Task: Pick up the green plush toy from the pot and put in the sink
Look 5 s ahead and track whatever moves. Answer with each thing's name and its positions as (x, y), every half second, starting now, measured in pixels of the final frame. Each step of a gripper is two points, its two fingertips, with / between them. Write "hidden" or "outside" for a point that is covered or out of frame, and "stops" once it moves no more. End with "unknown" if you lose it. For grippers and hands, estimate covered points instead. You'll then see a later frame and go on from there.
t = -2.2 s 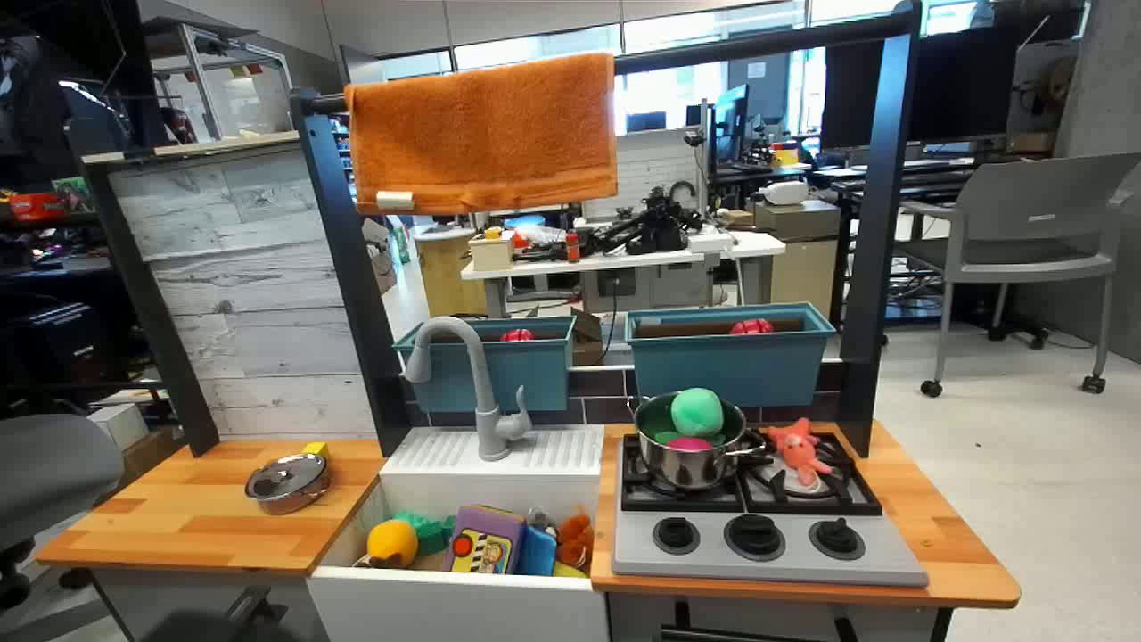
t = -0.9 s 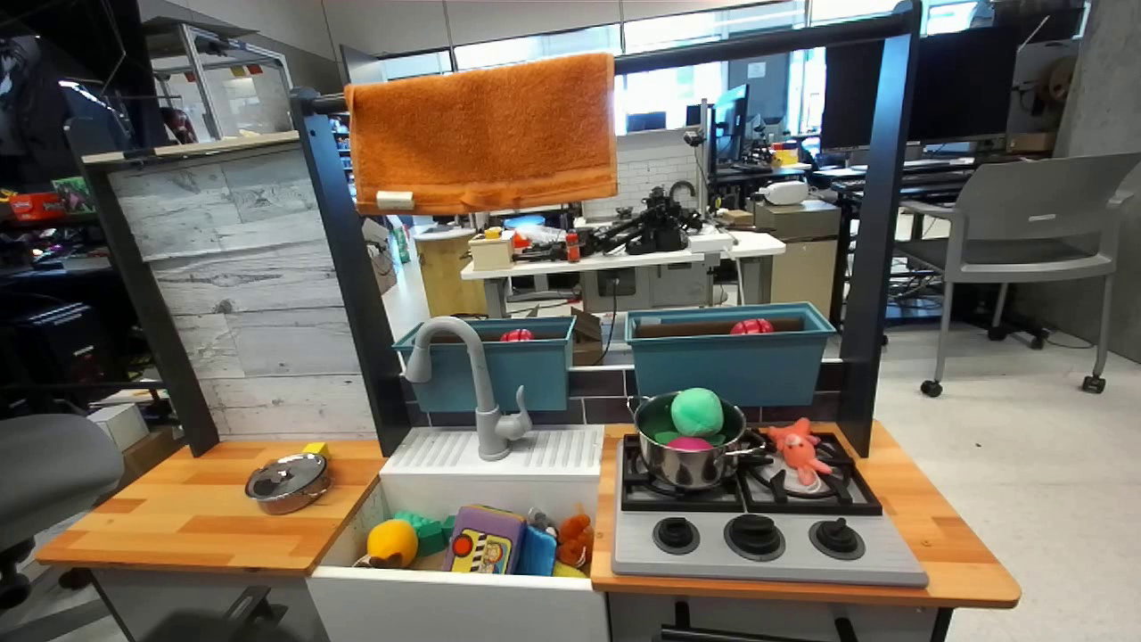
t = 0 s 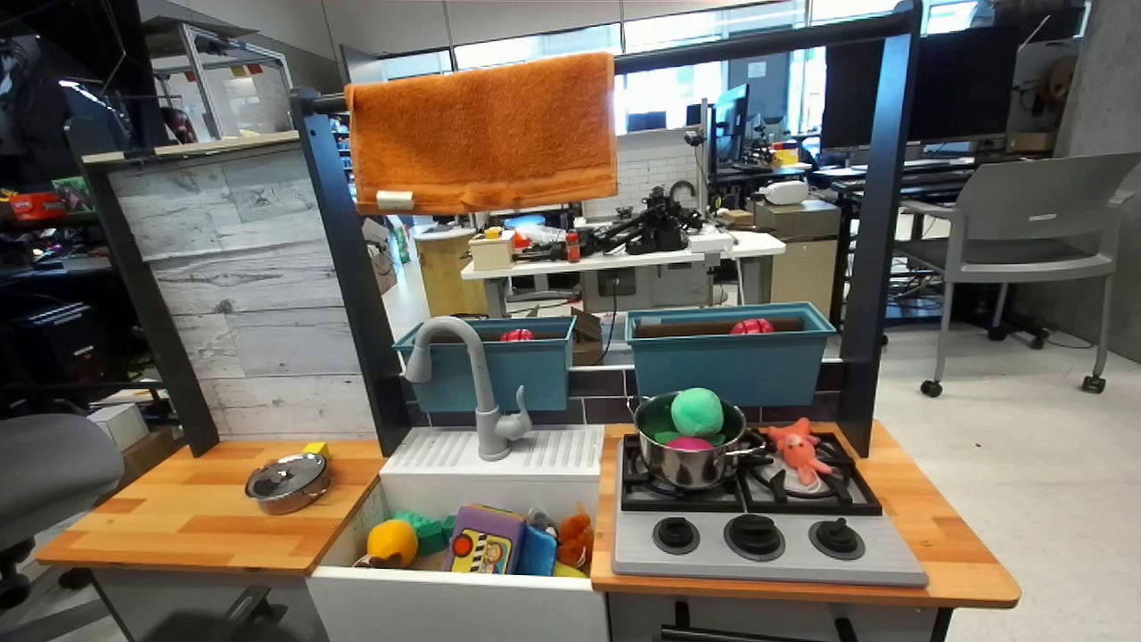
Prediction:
gripper: outside (419, 50)/(292, 58) (595, 101)/(491, 117) (688, 200)/(596, 210) (730, 286)/(646, 289) (756, 319)/(672, 320) (759, 370)/(677, 371) (741, 415)/(663, 417) (736, 404)/(662, 412) (721, 404)/(650, 413) (704, 415)/(670, 420)

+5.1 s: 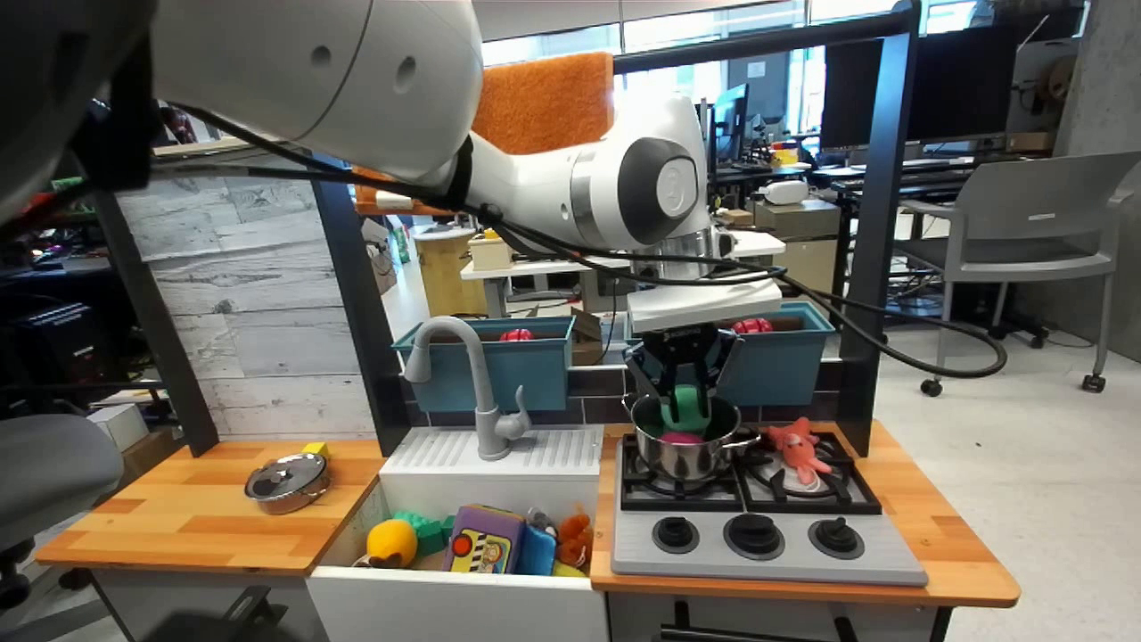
green plush ball: (686, 408) (689, 404) (690, 403) (690, 403) (690, 403) (689, 403) (687, 401) (689, 386) (692, 371) (645, 374) (530, 398)
gripper: (703, 414)/(675, 418) (698, 401)/(698, 401) (715, 393)/(684, 401) (720, 372)/(660, 396) (707, 366)/(649, 392) (717, 373)/(655, 395) (704, 392)/(664, 403) (689, 398)/(680, 400) (698, 361)/(690, 362) (654, 361)/(645, 361) (541, 384)/(532, 382)

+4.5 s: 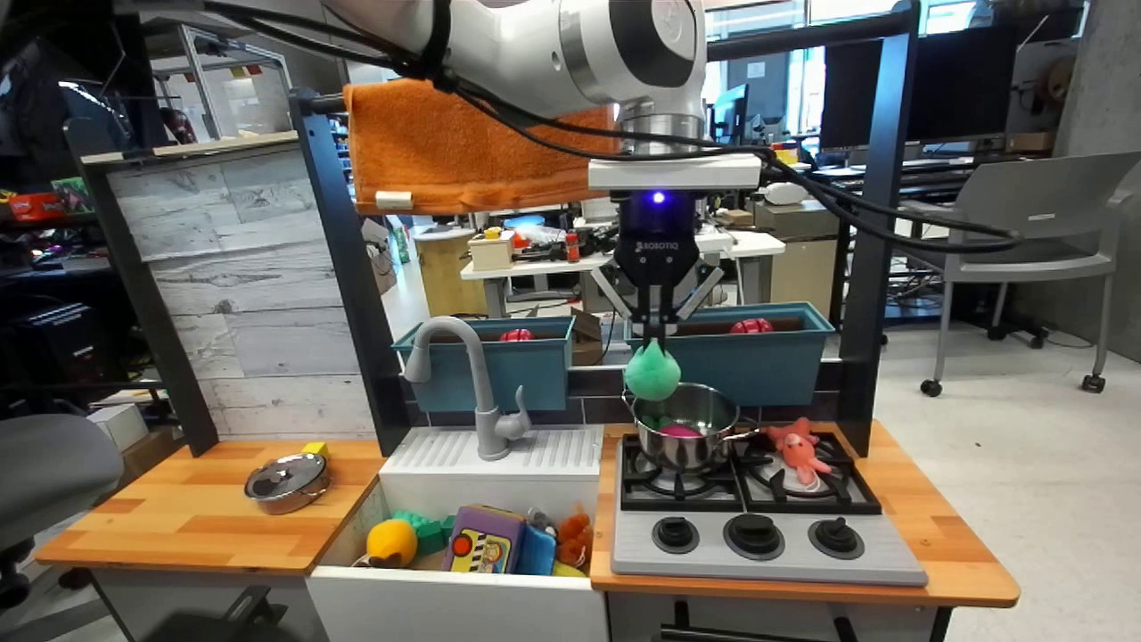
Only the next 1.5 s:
green plush ball: (653, 373) (537, 396) (541, 462) (554, 531)
gripper: (661, 359)/(653, 358) (544, 381)/(535, 379) (569, 412)/(537, 407) (603, 401)/(532, 392)

